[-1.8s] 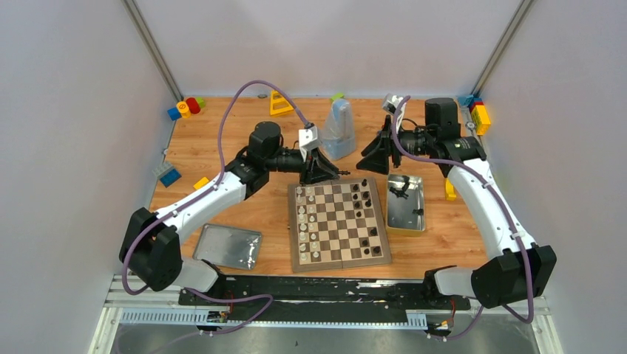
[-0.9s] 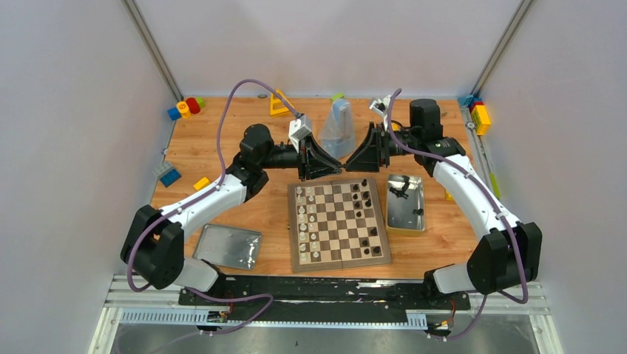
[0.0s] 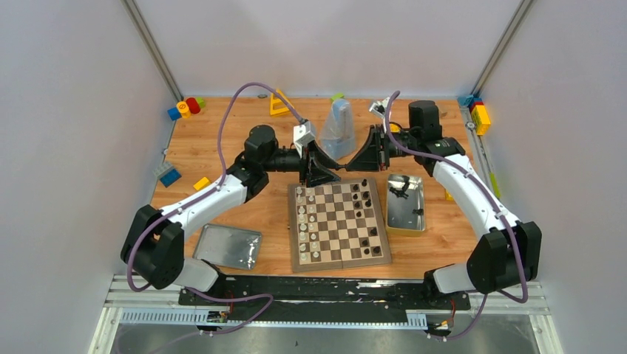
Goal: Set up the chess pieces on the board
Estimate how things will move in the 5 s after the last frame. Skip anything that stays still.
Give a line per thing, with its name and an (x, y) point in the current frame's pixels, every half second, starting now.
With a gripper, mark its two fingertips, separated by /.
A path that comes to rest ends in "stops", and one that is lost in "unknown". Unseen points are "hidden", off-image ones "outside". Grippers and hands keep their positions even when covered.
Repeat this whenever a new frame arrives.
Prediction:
tall black chess piece: (344, 166) (360, 188) (370, 206) (371, 212) stops
robot's left gripper: (338, 166)/(340, 178) (303, 150)/(315, 175) (269, 159)/(286, 183) (258, 166)/(276, 189) (251, 167)/(270, 190) stops
robot's right gripper: (347, 166)/(347, 165) (372, 181)/(373, 179) (377, 207)/(378, 205) (375, 215)/(376, 213) (374, 219)/(376, 217) (374, 217)/(375, 215) (372, 212)/(373, 210) stops

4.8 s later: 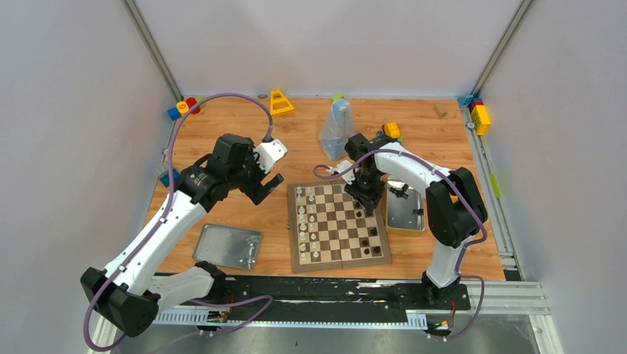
tall black chess piece: (401, 194) (401, 194) (401, 194) (401, 194) (401, 194) (401, 194) (401, 194) (401, 193) (402, 191) (393, 186) (368, 176)
robot's left gripper: (250, 165)/(269, 188) (250, 165)/(269, 188) (250, 165)/(269, 188) (250, 165)/(269, 188) (250, 166)/(270, 189) (252, 166)/(270, 189) (252, 166)/(271, 189) (252, 166)/(271, 189) (261, 164)/(278, 188) (292, 163)/(304, 185) (330, 149)/(338, 162)
robot's right gripper: (370, 212)/(373, 208) (370, 214)/(374, 207) (370, 214)/(375, 207) (383, 194)/(390, 188) (403, 196)/(410, 192) (403, 194)/(409, 191) (403, 196)/(408, 193) (404, 196)/(406, 195) (404, 196)/(406, 195) (401, 190)/(402, 189) (374, 184)/(374, 183)

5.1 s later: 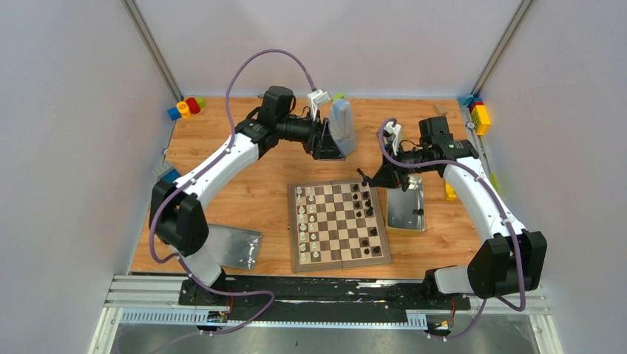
tall black chess piece: (363, 176) (363, 175) (363, 174) (363, 174) (363, 173) (362, 170) (361, 177) (362, 195) (370, 217) stops
robot's left gripper: (339, 149)/(347, 158) (354, 164)/(359, 167) (359, 165)/(362, 167) (362, 164)/(363, 165) (362, 167)/(364, 168) (361, 168)/(362, 169) (358, 168)/(359, 169) (367, 198)/(368, 200) (376, 222)/(377, 224) stops
robot's right gripper: (370, 183)/(371, 182) (368, 178)/(368, 177) (367, 179)/(368, 177) (367, 180)/(368, 178) (368, 179)/(368, 178) (368, 180)/(368, 178) (375, 184)/(376, 183) (405, 170)/(407, 169) (411, 171)/(413, 170) stops

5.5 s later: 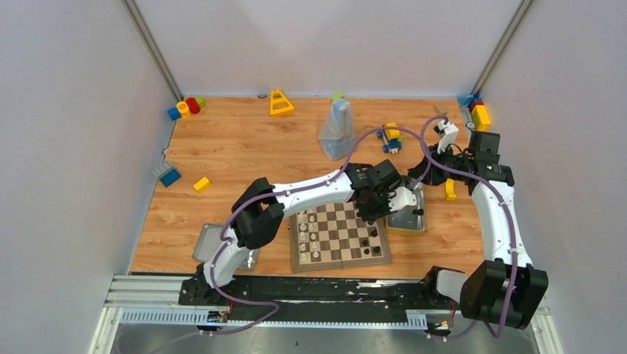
black pawn: hidden hidden hidden (389, 186) (370, 190) (352, 193) (351, 194) (351, 194) (352, 191) (350, 175) (349, 164)
robot's left gripper: (374, 219)/(374, 222) (375, 218)/(375, 222) (374, 214)/(375, 224) (360, 185)/(364, 205) (344, 170)/(348, 187) (351, 182)/(345, 202) (355, 188)/(350, 203) (353, 193)/(352, 198) (348, 189)/(347, 192) (340, 163)/(341, 165) (346, 162)/(347, 164)
robot's right gripper: (409, 173)/(411, 173) (409, 173)/(411, 173) (408, 174)/(410, 173) (402, 182)/(403, 181) (367, 193)/(367, 191) (352, 195)/(352, 194) (352, 197)/(352, 196) (352, 197)/(352, 196) (359, 177)/(359, 173) (355, 166)/(357, 160) (348, 159)/(350, 154)

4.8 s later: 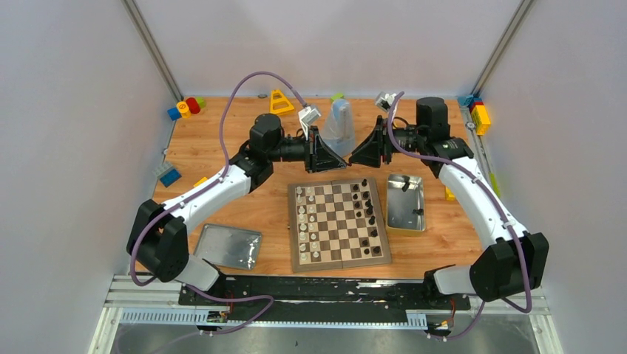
black pawn: (349, 164) (349, 164) (349, 164) (349, 164) (349, 164) (358, 178) (360, 214) (361, 222) stops
robot's left gripper: (345, 163)/(346, 164) (346, 161)/(347, 163) (345, 164)/(346, 166) (346, 162)/(347, 163) (346, 162)/(347, 163) (317, 153)/(327, 171) (276, 140)/(295, 158) (261, 142)/(282, 161) (255, 142)/(278, 161) stops
robot's right gripper: (349, 159)/(351, 153) (348, 158)/(349, 154) (352, 157)/(353, 153) (349, 163)/(350, 160) (348, 163)/(348, 162) (359, 178)/(360, 177) (364, 216)/(365, 215) (362, 223)/(363, 221) stops

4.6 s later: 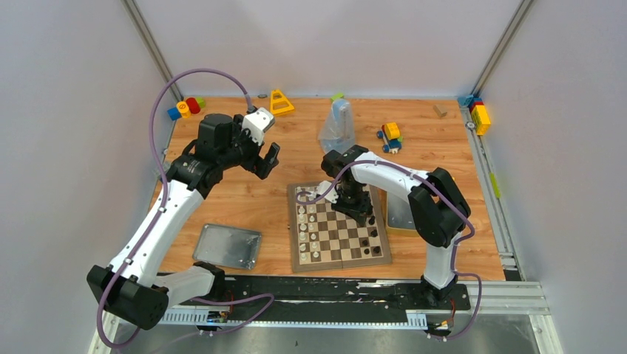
robot's right gripper: (363, 224)/(364, 222) (363, 223)/(364, 222) (362, 222)/(363, 221) (361, 224)/(363, 219) (357, 217)/(359, 210) (372, 216)/(375, 210) (377, 229)/(381, 224) (373, 231)/(376, 227) stops

